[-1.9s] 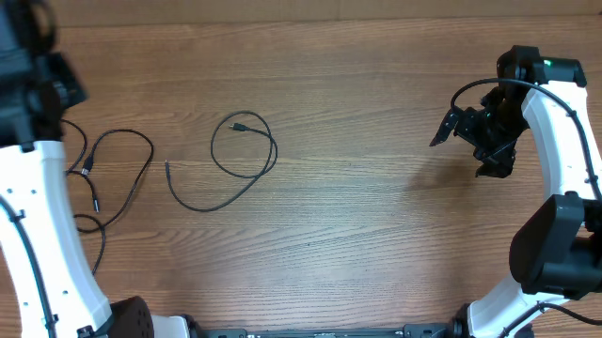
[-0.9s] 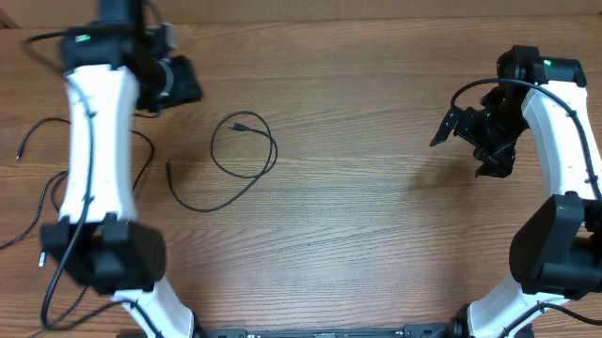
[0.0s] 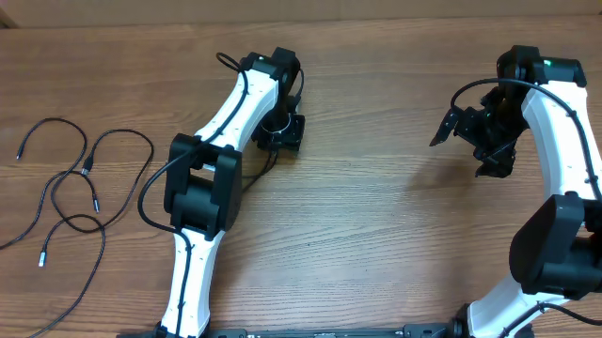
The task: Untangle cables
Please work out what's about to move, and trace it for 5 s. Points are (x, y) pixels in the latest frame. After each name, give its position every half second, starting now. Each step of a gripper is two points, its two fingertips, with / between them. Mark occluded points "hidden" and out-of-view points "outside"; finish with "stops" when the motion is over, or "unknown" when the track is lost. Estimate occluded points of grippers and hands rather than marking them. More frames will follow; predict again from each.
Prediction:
short black USB cable: (235, 162) (235, 162) (235, 162) (231, 164) (224, 168) stops
robot's left gripper: (277, 153)/(295, 154) (275, 152)/(293, 153) (284, 162)/(284, 162) (266, 133)/(266, 133) (136, 94)/(138, 94) (104, 105)/(121, 98) (174, 115)/(194, 113) (208, 144)/(225, 143) (240, 164)/(257, 166) (239, 172)/(254, 175) (244, 183)/(245, 183)

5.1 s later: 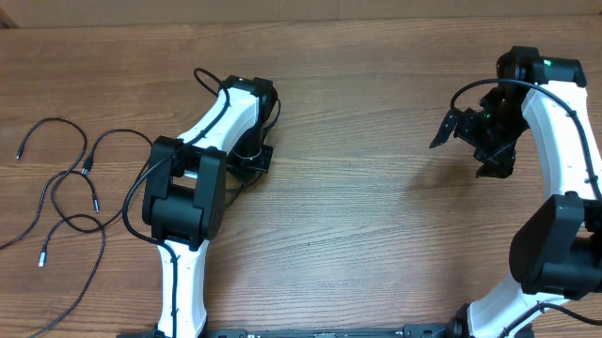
short black USB cable: (224, 169) (226, 137) (222, 155) (217, 138) (145, 166) (101, 192) (98, 186) (115, 177) stops
robot's left gripper: (244, 183)/(244, 183) (232, 107)/(232, 107) (223, 88)/(224, 88) (205, 84)/(206, 84) outside outside outside (44, 88)/(86, 76) (160, 84)/(197, 76) (203, 149)/(250, 147) (200, 221)/(247, 217)
robot's right gripper: (434, 148)/(476, 173) (434, 147)/(476, 171) (425, 144)/(465, 168) (397, 143)/(436, 159) (397, 143)/(436, 159) (397, 143)/(436, 160) (397, 145)/(436, 161) (397, 145)/(437, 162) (396, 131)/(434, 148) (395, 144)/(438, 155) (413, 185)/(462, 196)

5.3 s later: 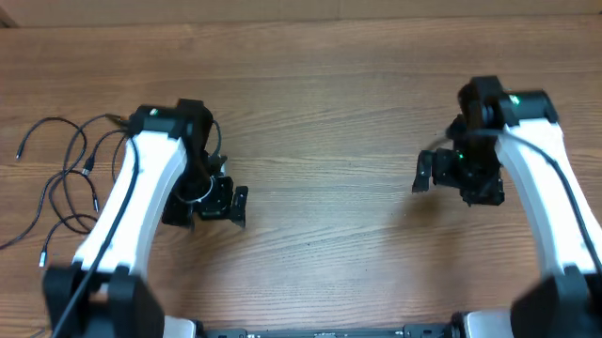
robot's left gripper: (195, 229)/(243, 227) (170, 223)/(224, 223) (154, 224)/(212, 226) (157, 245)/(213, 246) stops
robot's right gripper: (418, 192)/(467, 202) (447, 170)/(503, 176) (478, 198)/(541, 206) (479, 198)/(542, 207) (478, 199)/(542, 208) (477, 161)/(540, 169) (455, 171)/(512, 168) (451, 183)/(506, 177) (447, 181)/(500, 173) (442, 181)/(493, 178) (433, 189)/(481, 187)

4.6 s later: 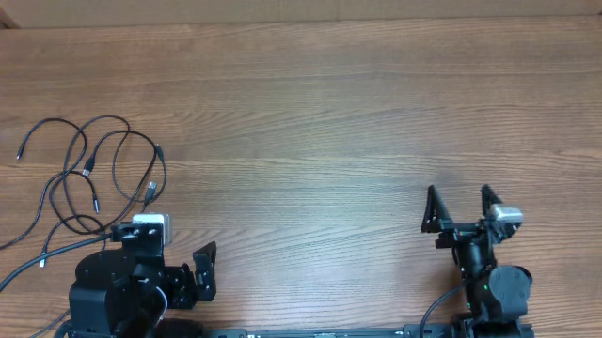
robot's left gripper: (157, 246)/(213, 246) (157, 246)/(213, 246) (157, 246)/(213, 246) (157, 246)/(213, 246) (155, 239)/(211, 238) (168, 217)/(219, 217) (169, 199)/(219, 202) (170, 189)/(221, 194) (176, 195)/(226, 202) stops

